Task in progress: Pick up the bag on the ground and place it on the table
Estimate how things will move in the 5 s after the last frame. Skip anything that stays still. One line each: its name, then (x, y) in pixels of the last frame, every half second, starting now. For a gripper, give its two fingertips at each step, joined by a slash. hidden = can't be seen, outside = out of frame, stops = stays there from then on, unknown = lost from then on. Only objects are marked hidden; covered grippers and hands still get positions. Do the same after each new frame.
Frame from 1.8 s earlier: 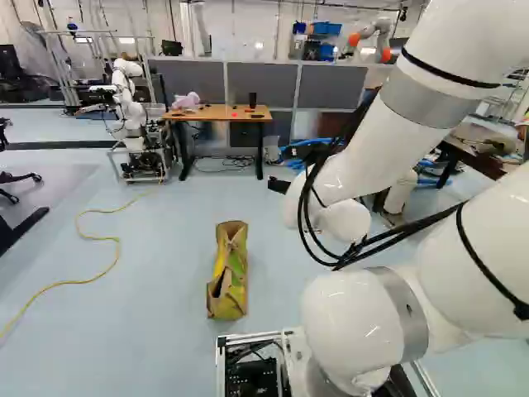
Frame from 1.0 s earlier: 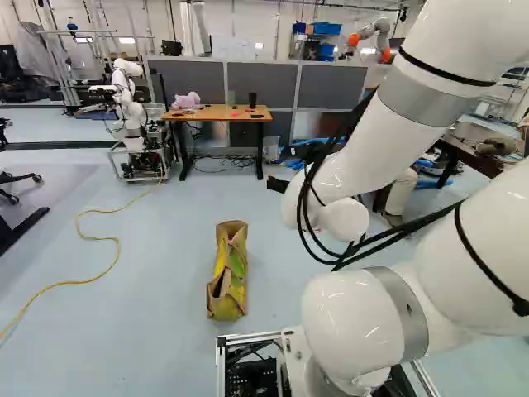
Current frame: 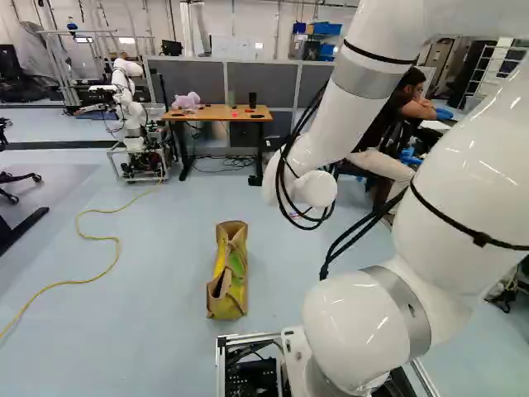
robot's right gripper: (253, 179)/(286, 175) (244, 186)/(275, 181) (236, 192)/(267, 186) (230, 200)/(260, 194) (225, 212)/(254, 205) (220, 220)/(247, 211) (218, 225)/(245, 216) (218, 231)/(245, 222) (219, 236)/(245, 227) (219, 240)/(245, 235) (219, 243)/(246, 242)

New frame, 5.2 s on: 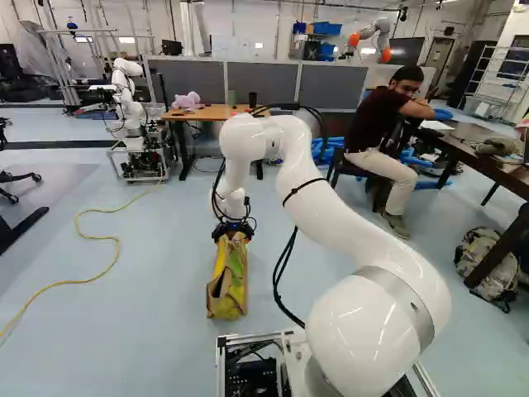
robot's right gripper: (220, 245)/(246, 244) (220, 250)/(246, 248) (220, 255)/(246, 253) (221, 260)/(246, 258) (222, 264)/(246, 262) (222, 269)/(246, 266) (224, 272)/(245, 270) (232, 273)/(236, 272) (234, 269)/(235, 269) (233, 265)/(234, 265) (233, 261)/(234, 261)

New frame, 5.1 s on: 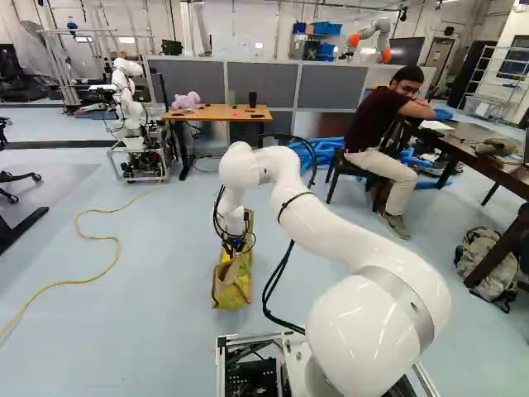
yellow and tan tote bag: (234, 263) (236, 257) (238, 251) (241, 246) (246, 239) (250, 232) (256, 225) (261, 219) (266, 215) (270, 213) (273, 211)
robot's right gripper: (234, 260)/(234, 260) (236, 254)/(237, 254) (238, 248)/(239, 248) (241, 242)/(242, 242) (245, 236)/(246, 236) (251, 229)/(252, 229) (256, 222)/(257, 222) (261, 216)/(262, 216) (267, 213)/(268, 213) (270, 211)/(271, 211) (274, 208)/(275, 208)

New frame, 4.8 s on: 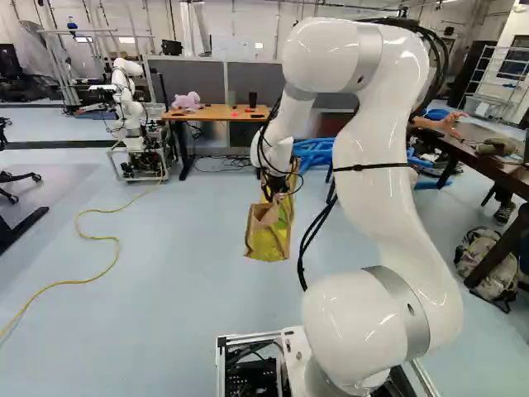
yellow and tan tote bag: (272, 212) (276, 210) (280, 209) (284, 207) (288, 203) (288, 198) (290, 191) (292, 184) (294, 177) (297, 169) (296, 160)
robot's right gripper: (272, 209)/(273, 209) (276, 205)/(277, 205) (281, 202)/(282, 202) (285, 200)/(286, 199) (287, 195)/(288, 195) (287, 189)/(288, 189) (289, 183)/(290, 183) (291, 176)/(292, 176) (293, 168)/(295, 168) (296, 160)/(297, 160) (296, 152)/(298, 151)

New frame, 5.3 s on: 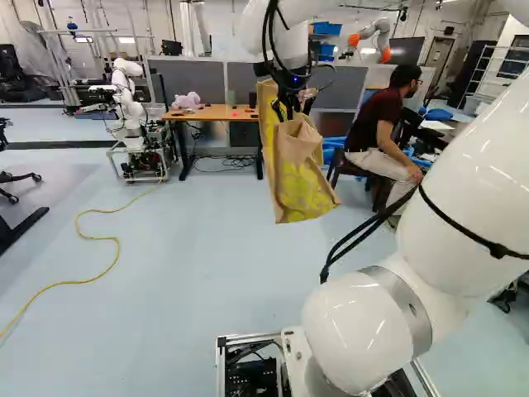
yellow and tan tote bag: (295, 155) (293, 143) (295, 131) (298, 121) (301, 114) stops
robot's right gripper: (294, 145)/(295, 145) (292, 134)/(293, 133) (294, 122)/(296, 122) (296, 111)/(298, 110) (300, 102)/(302, 102) stops

